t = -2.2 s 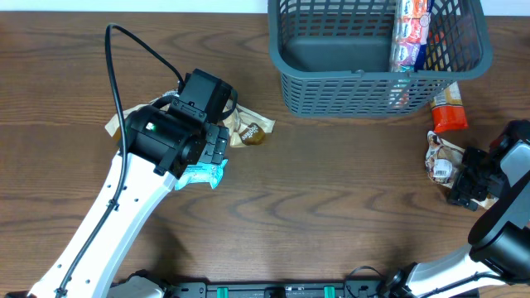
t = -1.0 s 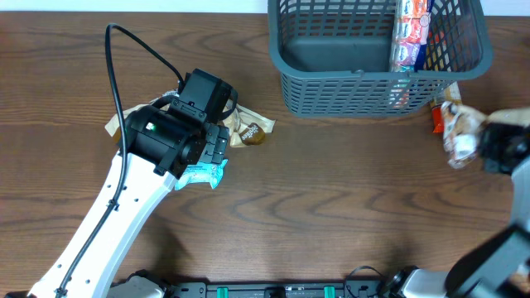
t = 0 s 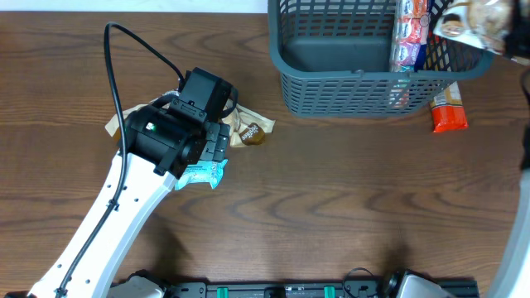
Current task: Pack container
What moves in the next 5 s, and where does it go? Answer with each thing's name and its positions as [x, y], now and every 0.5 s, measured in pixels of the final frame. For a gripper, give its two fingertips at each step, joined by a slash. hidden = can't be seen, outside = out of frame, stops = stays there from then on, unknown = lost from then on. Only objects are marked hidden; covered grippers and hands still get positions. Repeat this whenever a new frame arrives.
beige and brown snack pouch: [489, 25] [453, 31] [414, 38] [377, 47] [359, 56] [354, 61] stops
robot's right gripper: outside [446, 17]/[448, 18] [439, 31]/[446, 32] [429, 33]/[456, 39] outside outside outside [505, 77]/outside [464, 80]/[501, 80] [446, 74]/[484, 69] [438, 86]/[473, 84]

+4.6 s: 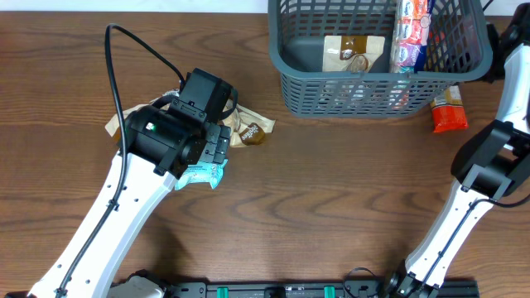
robot's right gripper: [444, 77]/[482, 73] [438, 86]/[473, 84] [435, 87]/[470, 85] [437, 83]/[472, 86] [448, 87]/[482, 93] [444, 84]/[476, 91] [433, 92]/[465, 98] [441, 95]/[476, 100] [434, 93]/[466, 95] [434, 97]/[466, 97] [446, 100]/[455, 100]

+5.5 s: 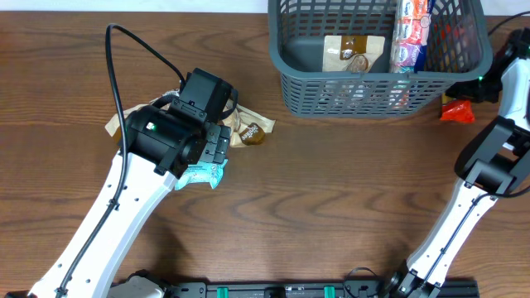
spaghetti pack with red ends: [454, 74] [525, 54] [502, 3] [458, 12] [433, 18] [426, 24] [418, 38] [410, 51] stops
robot's left gripper: [165, 127]/[212, 140] [165, 127]/[212, 140] [165, 127]/[212, 140] [165, 127]/[212, 140] [163, 131]/[210, 145] [163, 131]/[210, 145] [163, 131]/[210, 145] [163, 131]/[210, 145] [165, 132]/[212, 145] [175, 106]/[223, 114] [130, 112]/[178, 103]
robot's right gripper: [457, 95]/[458, 95] outside outside [454, 12]/[456, 12] [418, 25]/[420, 25] [427, 26]/[428, 26] [420, 33]/[430, 34] [405, 32]/[436, 32] outside outside outside

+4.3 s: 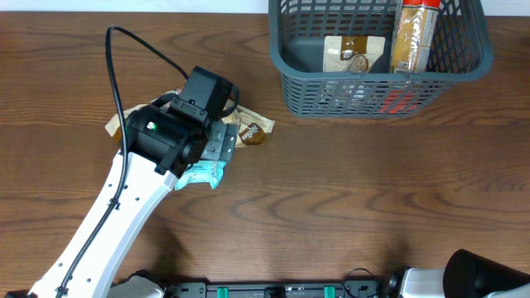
robot's left gripper: [177, 122]/[224, 134] [138, 107]/[187, 100] [126, 114]/[175, 106] [159, 114]/[202, 120] [174, 120]/[213, 115] [152, 133]/[186, 111] [184, 127]/[188, 87] [169, 126]/[155, 89] [163, 138]/[149, 104] [162, 144]/[149, 113] [161, 146]/[152, 125]
robot's right gripper: outside outside outside outside [526, 73]/outside stops

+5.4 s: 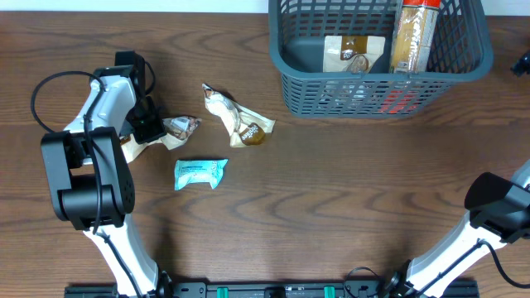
beige and brown snack pouch: [154, 134] [166, 128] [251, 53] [307, 17] [320, 26] [324, 43] [331, 57] [331, 61] stops
robot's left gripper: [157, 136]/[157, 135] [166, 121]/[167, 120] [224, 17]/[225, 17] outside [310, 6]/[311, 5] [298, 23]/[317, 12] [296, 21]/[318, 11] [176, 55]/[226, 40] [174, 94]/[207, 57] [203, 108]/[230, 76] [218, 114]/[242, 85]

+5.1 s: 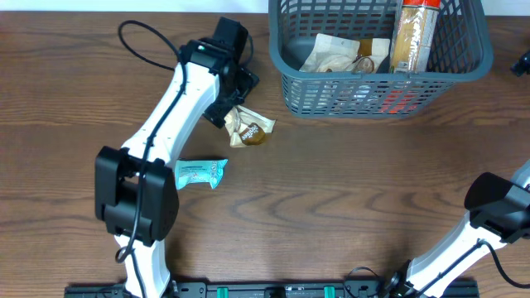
beige and brown snack pouch: [238, 118] [238, 118] [238, 118] [238, 118] [239, 119] [235, 119] [226, 112] [255, 68] [298, 51] [324, 50] [336, 53]
robot's left gripper: [223, 118]/[246, 89] [226, 124]/[249, 97] [227, 129]/[250, 103] [228, 134]/[250, 109] [224, 141]/[246, 117] [233, 135]/[234, 134] [222, 109]/[223, 109] [270, 47]/[271, 47] [312, 21]/[313, 21] [318, 27]/[319, 27] [309, 33]/[321, 33]

